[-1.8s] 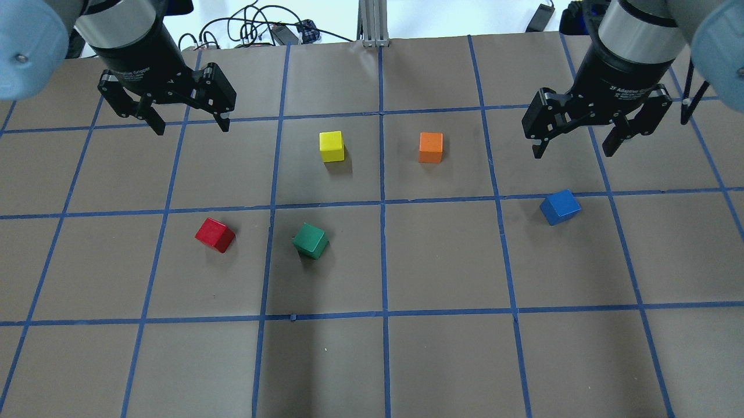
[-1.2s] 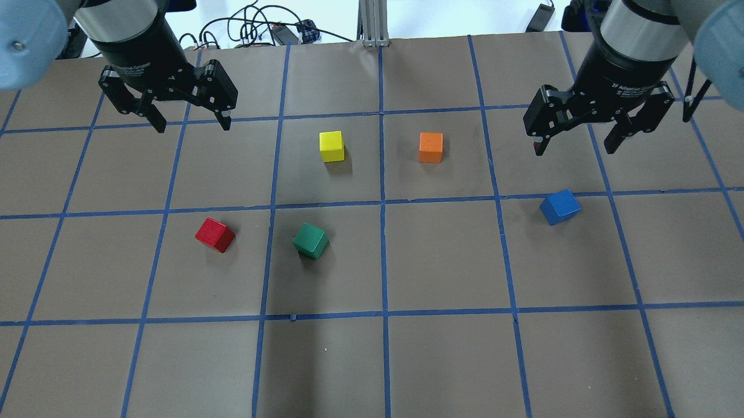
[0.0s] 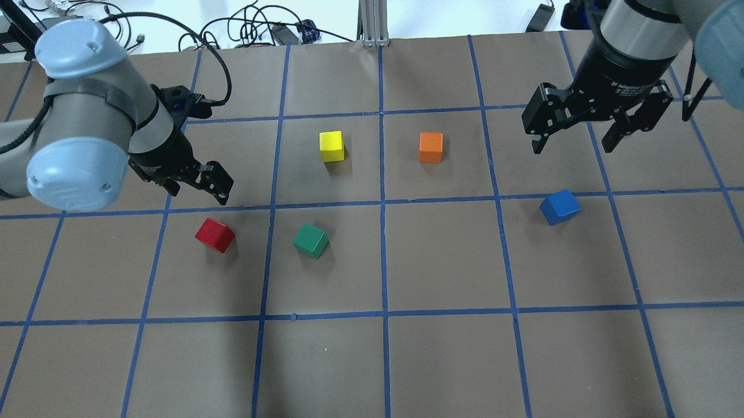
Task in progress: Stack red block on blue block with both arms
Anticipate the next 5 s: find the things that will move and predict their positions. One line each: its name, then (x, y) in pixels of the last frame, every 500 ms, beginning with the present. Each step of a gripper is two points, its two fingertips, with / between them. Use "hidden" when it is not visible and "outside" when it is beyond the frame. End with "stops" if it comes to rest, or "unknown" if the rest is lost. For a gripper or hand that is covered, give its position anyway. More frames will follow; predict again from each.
red block: (215, 235) (215, 235) (214, 235) (214, 236) (218, 214) (278, 199) (335, 192) (368, 187) (380, 186) stops
robot's left gripper: (179, 192)/(224, 201) (182, 226)/(222, 237) (189, 228)/(228, 240) (197, 229)/(231, 239) (207, 212)/(229, 218) (263, 187)/(288, 188) (325, 194)/(350, 192) (358, 181)/(382, 177) (368, 189)/(392, 184) (319, 168)/(362, 165) (230, 146)/(277, 146)
robot's right gripper: (539, 150)/(604, 149) (539, 150)/(604, 149) (539, 150)/(604, 149) (540, 151)/(605, 150) (540, 150)/(605, 149) (540, 150)/(605, 150) (541, 150)/(607, 150) (542, 151)/(607, 150) (543, 151)/(608, 150) (541, 151)/(606, 150) (525, 139)/(588, 138)

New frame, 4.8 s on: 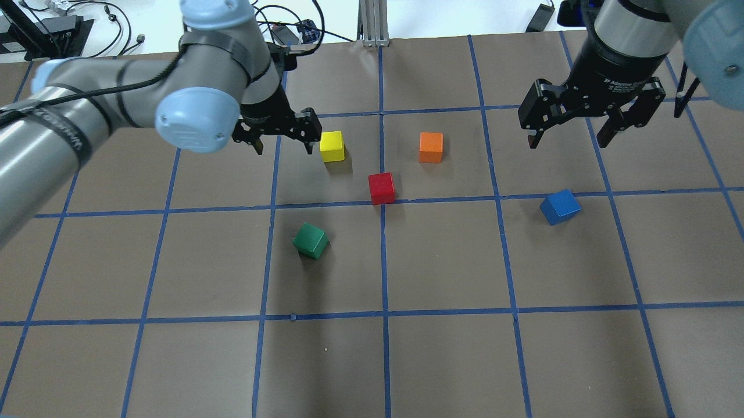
red block: (381, 188) (381, 188) (381, 188) (381, 188) (381, 188) (381, 188) (407, 183) (458, 173) (509, 163) (549, 168) (567, 180)
robot's left gripper: (263, 151)/(308, 150) (192, 144)/(243, 144) (174, 128)/(229, 125) (169, 126)/(227, 124) (172, 126)/(229, 124) (173, 128)/(230, 126) (175, 132)/(231, 131) stops
robot's right gripper: (535, 145)/(599, 145) (484, 135)/(542, 133) (412, 141)/(462, 137) (373, 161)/(417, 157) (366, 178)/(406, 174) (365, 184)/(403, 179) (373, 182)/(396, 179) (397, 164)/(423, 163) (486, 156)/(516, 153) (553, 166)/(580, 161) (562, 177)/(586, 170)

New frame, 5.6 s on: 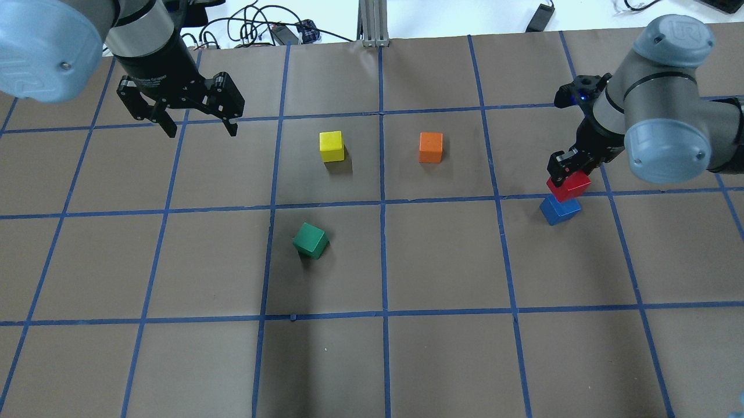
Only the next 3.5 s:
robot's right gripper: (559, 181)/(583, 173) (559, 188)/(582, 180) (562, 191)/(586, 184) (558, 190)/(594, 180) (572, 174)/(619, 165) (576, 157)/(636, 156) (528, 165)/(590, 165) (515, 169)/(578, 168)

